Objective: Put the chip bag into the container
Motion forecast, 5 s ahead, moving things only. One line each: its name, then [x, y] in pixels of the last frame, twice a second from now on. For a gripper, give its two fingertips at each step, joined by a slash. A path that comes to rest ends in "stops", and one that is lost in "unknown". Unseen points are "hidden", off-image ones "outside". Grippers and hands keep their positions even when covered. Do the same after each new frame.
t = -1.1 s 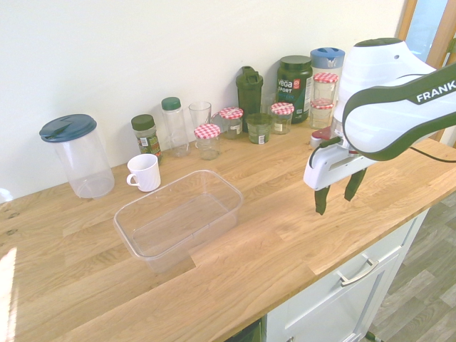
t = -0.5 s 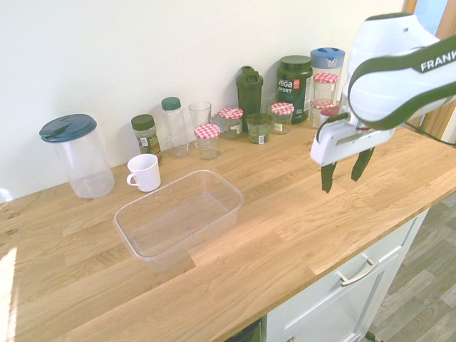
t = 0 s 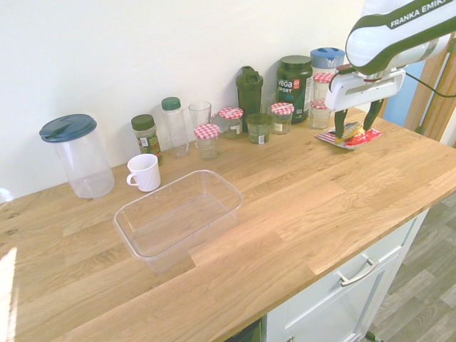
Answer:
red potato chip bag: [349, 135] [349, 135] [349, 135] [349, 135] [348, 135] [346, 135] [327, 130] [298, 125] [250, 149] [208, 175] [191, 188]
robot gripper: [339, 138]/[366, 130] [345, 122]/[370, 115] [343, 126]/[366, 119] [342, 130]/[360, 123] [345, 132]/[356, 126] [345, 131]/[351, 127] [326, 125]/[330, 121] [296, 118]/[300, 114] [246, 142]/[250, 136] [203, 167]/[206, 161] [186, 180]/[188, 175]

